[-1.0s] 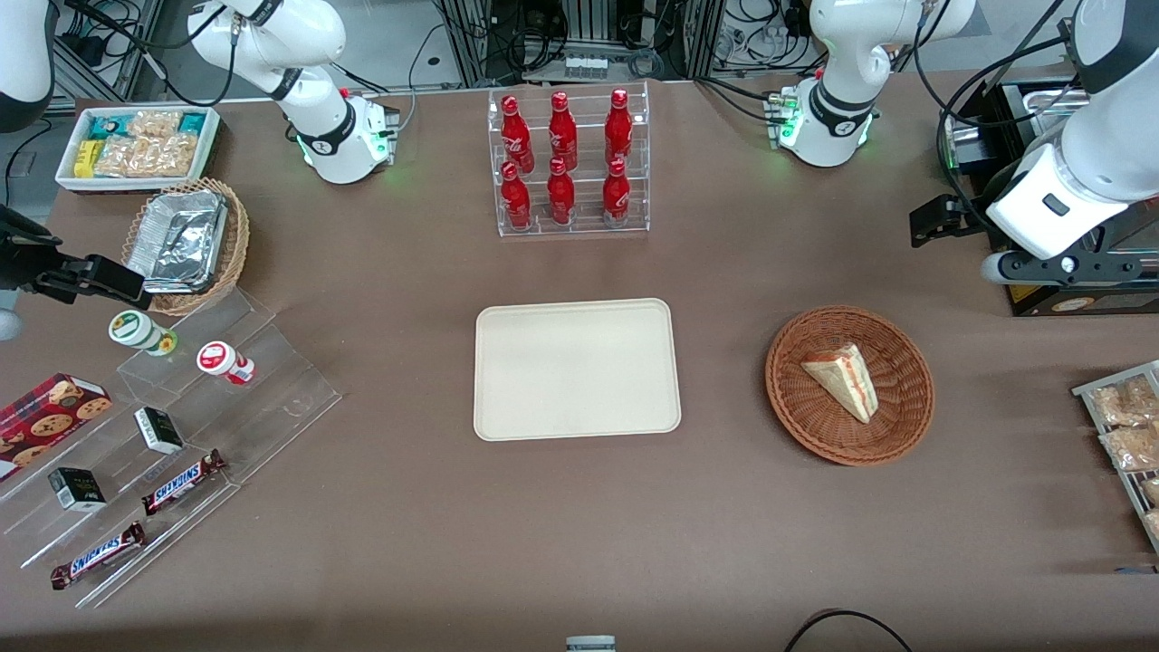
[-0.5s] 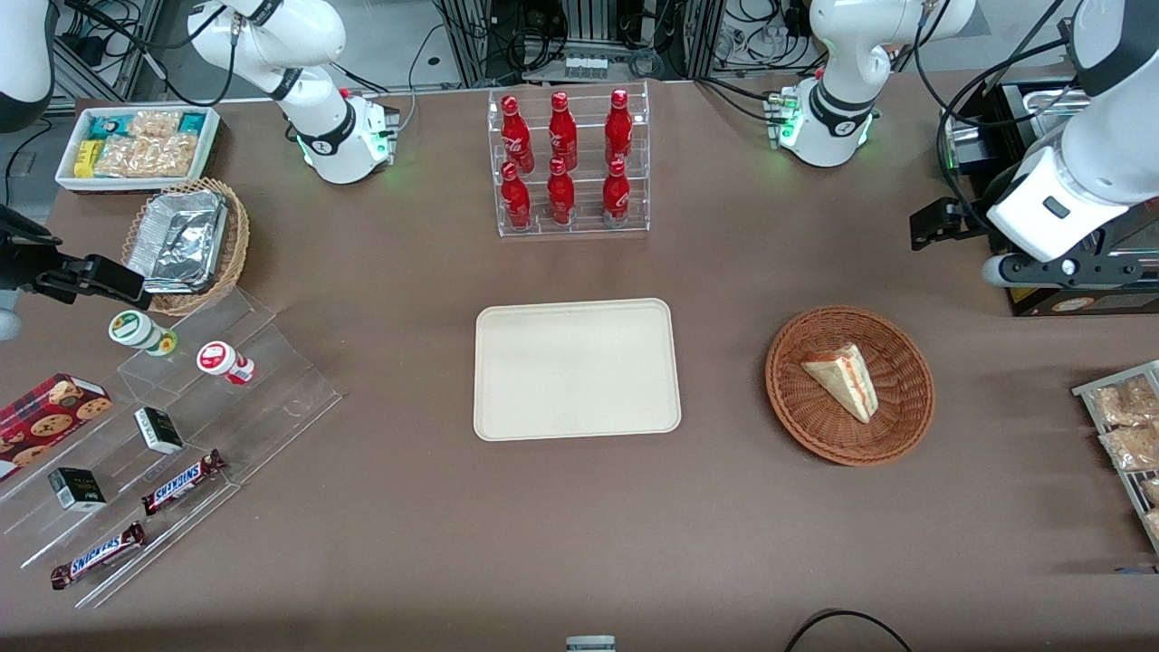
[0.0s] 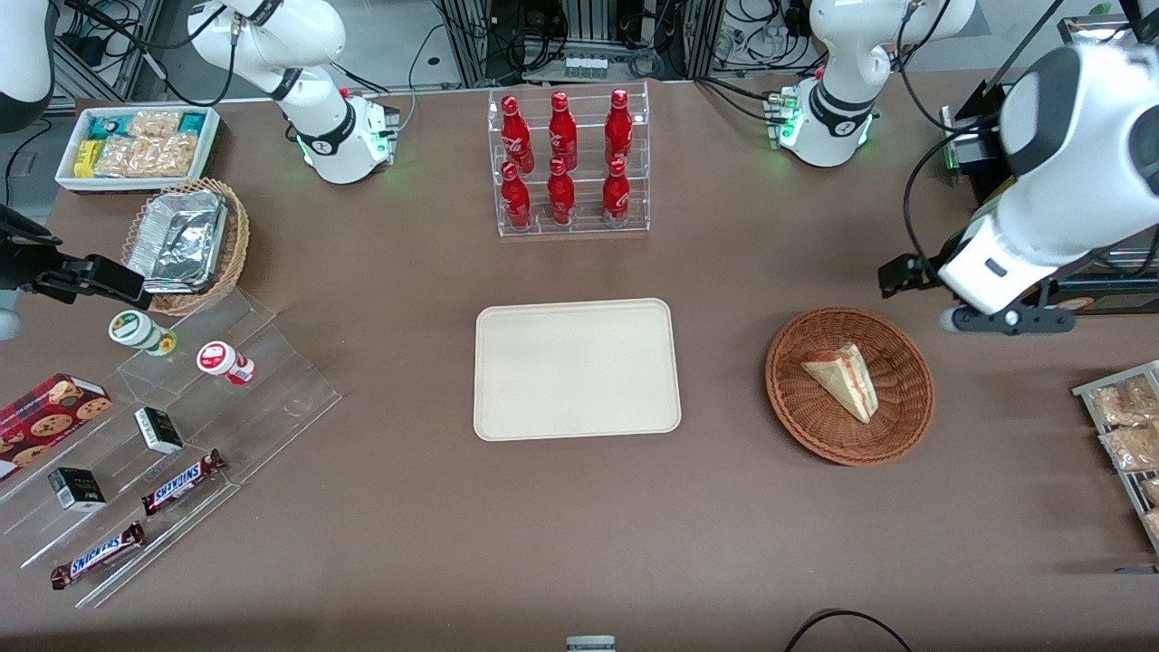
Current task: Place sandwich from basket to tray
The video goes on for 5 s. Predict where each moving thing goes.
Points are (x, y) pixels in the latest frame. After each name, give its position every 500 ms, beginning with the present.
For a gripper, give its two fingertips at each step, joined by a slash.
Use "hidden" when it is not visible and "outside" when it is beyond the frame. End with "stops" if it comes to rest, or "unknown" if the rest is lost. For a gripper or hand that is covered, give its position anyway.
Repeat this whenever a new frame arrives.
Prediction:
triangular sandwich: (844, 380) (844, 380) (844, 380) (844, 380) (844, 380) (844, 380) (844, 380) (845, 380) (844, 376) (800, 364) (697, 358)
gripper: (887, 291)/(952, 291) (860, 322)/(919, 322) (845, 337)/(899, 336) (840, 350)/(890, 339) (839, 369)/(877, 339) (836, 374)/(869, 341) (828, 377)/(860, 345) (832, 372)/(849, 355) (844, 363)/(851, 356) (793, 343)/(800, 339) (685, 332)/(693, 330)

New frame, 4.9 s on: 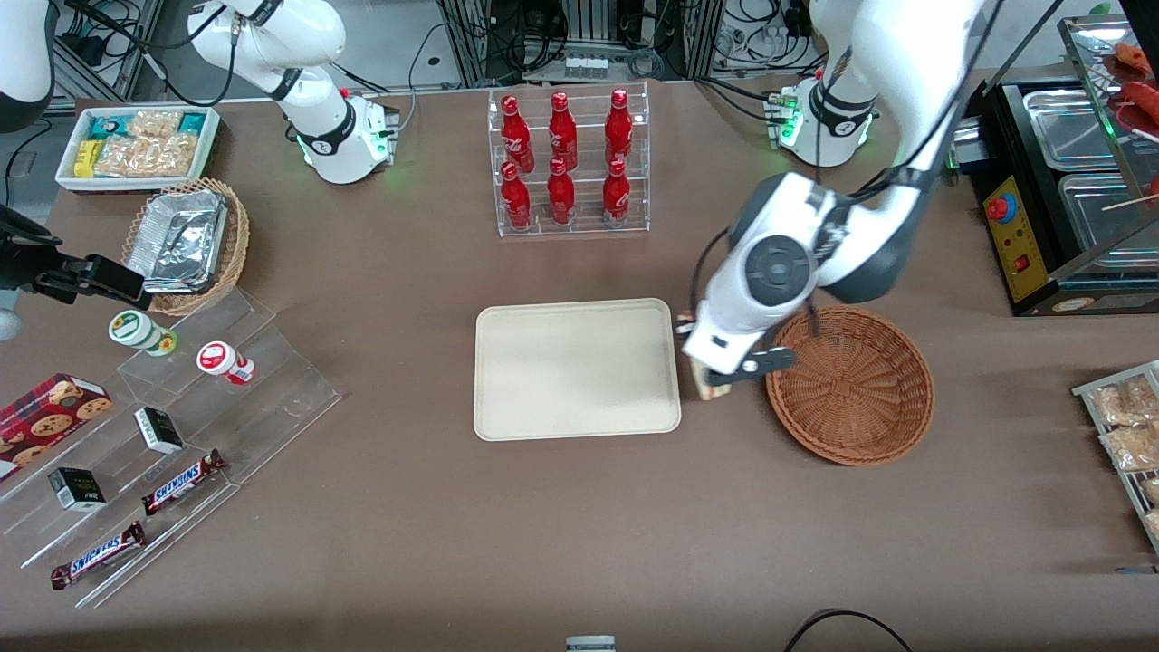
triangular sandwich: (710, 359) (626, 355) (589, 366) (581, 367) stops
gripper: (699, 332)/(708, 330) (614, 331)/(622, 329) (580, 344)/(588, 342) (573, 345)/(581, 344) (572, 342)/(579, 340) (569, 344)/(583, 340) (546, 353)/(592, 339) (549, 332)/(602, 322) (630, 346)/(689, 333) (723, 346)/(786, 343) (818, 317)/(886, 320)

